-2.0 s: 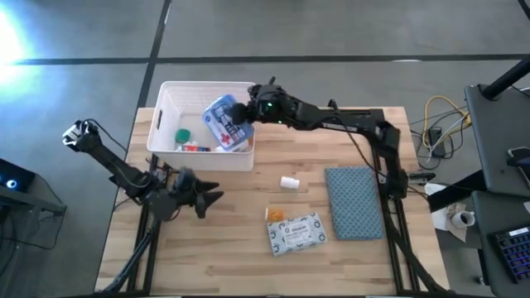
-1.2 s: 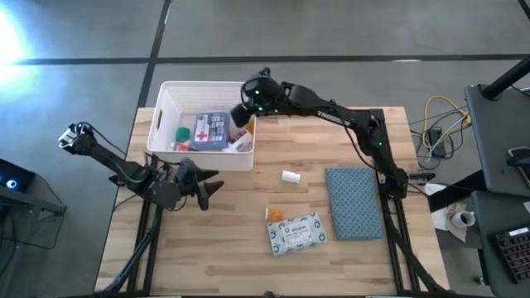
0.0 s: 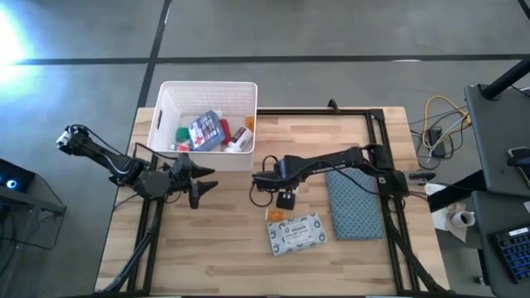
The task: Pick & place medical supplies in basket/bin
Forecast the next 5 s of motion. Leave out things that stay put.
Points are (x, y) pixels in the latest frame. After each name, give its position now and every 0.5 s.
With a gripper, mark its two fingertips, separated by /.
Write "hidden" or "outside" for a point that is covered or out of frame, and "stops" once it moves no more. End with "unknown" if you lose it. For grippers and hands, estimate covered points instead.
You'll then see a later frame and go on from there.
orange pill bottle: (274, 215) (274, 215) (274, 215) (274, 215) (274, 215) (274, 215) hidden hidden hidden (260, 160) hidden
robot's right gripper: (287, 192)/(289, 178) (281, 198)/(285, 184) (281, 194)/(284, 187) (248, 134)/(254, 129) (214, 123)/(223, 116) (249, 153)/(258, 140) (272, 215)/(275, 197) (270, 222)/(274, 206) (275, 216)/(278, 202) (265, 192)/(269, 186) (238, 128)/(244, 123)

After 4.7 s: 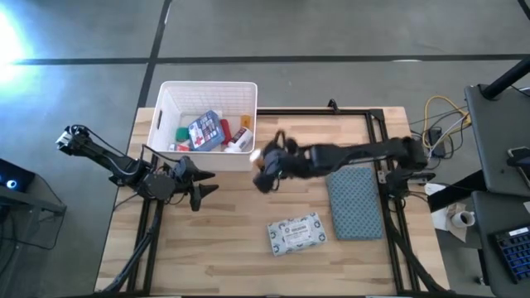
gray patterned bandage packet: (296, 234) (296, 234) (296, 234) (296, 234) (292, 232) (267, 223) (243, 214) (241, 215) (242, 216) stops
robot's left gripper: (215, 175)/(218, 185) (215, 174)/(218, 184) (214, 175)/(218, 185) (214, 175)/(218, 185) (215, 177)/(218, 187) (215, 189)/(217, 198) (214, 200)/(217, 207) (213, 205)/(217, 210) (215, 207)/(218, 212) (220, 211)/(224, 217) (223, 214)/(228, 220)
robot's right gripper: (259, 167)/(264, 161) (224, 119)/(230, 114) (227, 132)/(237, 124) (282, 187)/(293, 176) (326, 229)/(334, 219) (296, 247)/(303, 241) (266, 229)/(272, 223) (271, 230)/(279, 227) (262, 240)/(276, 232) (253, 235)/(267, 234) (254, 223)/(267, 226)

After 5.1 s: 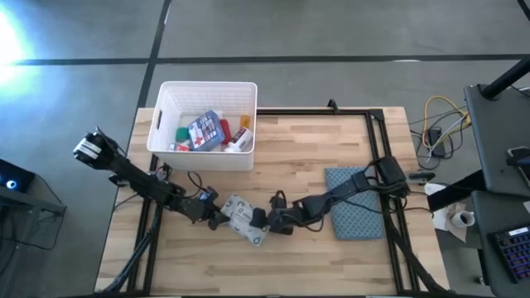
gray patterned bandage packet: (245, 219) (245, 219) (251, 211) (255, 185) (241, 136) (222, 114) (225, 129) (228, 144) (229, 147) (229, 145) (229, 142)
robot's left gripper: (227, 215)/(231, 221) (230, 217)/(234, 222) (231, 212)/(234, 218) (218, 190)/(220, 197) (213, 181)/(215, 189) (215, 182)/(217, 190) (214, 181)/(216, 188) (207, 157)/(209, 167) (212, 142)/(215, 153) (228, 145)/(228, 146) (221, 136)/(221, 136)
robot's right gripper: (251, 221)/(263, 225) (243, 221)/(255, 221) (245, 218)/(254, 216) (259, 194)/(267, 189) (255, 123)/(261, 120) (218, 112)/(227, 108) (237, 120)/(252, 108) (250, 140)/(266, 125) (258, 149)/(274, 137) (269, 151)/(286, 140) (275, 156)/(293, 146)

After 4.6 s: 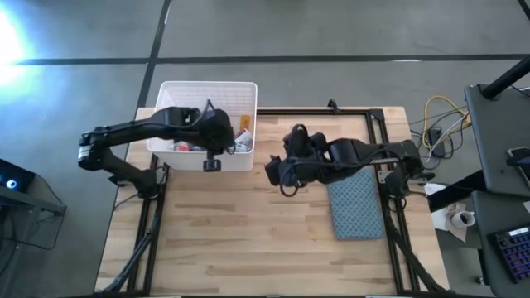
robot's left gripper: (226, 146)/(226, 146) (217, 124)/(217, 124) (202, 92)/(202, 92) (195, 127)/(195, 127) (189, 144)/(189, 144) (182, 178)/(182, 178) (170, 197)/(170, 197) (169, 188)/(169, 188) (187, 170)/(187, 170) (203, 172)/(203, 172) (203, 171)/(203, 171)
robot's right gripper: (272, 154)/(289, 143) (275, 156)/(293, 145) (275, 157)/(293, 146) (276, 158)/(292, 145) (297, 173)/(309, 164) (304, 172)/(313, 166) (303, 167)/(312, 163) (303, 166)/(312, 162) (288, 162)/(296, 157) (295, 161)/(297, 154) (324, 163)/(324, 157)

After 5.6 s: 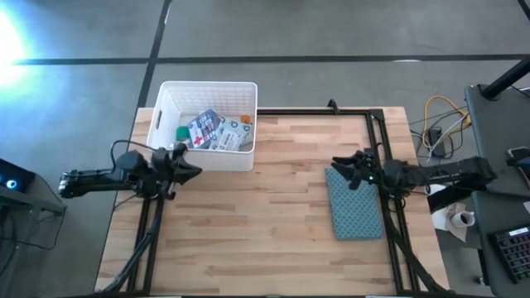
robot's left gripper: (205, 173)/(205, 173) (207, 174)/(207, 174) (206, 189)/(206, 189) (206, 189)/(206, 189) (206, 189)/(206, 189) (209, 191)/(209, 191) (212, 194)/(212, 194) (214, 196)/(214, 196) stops

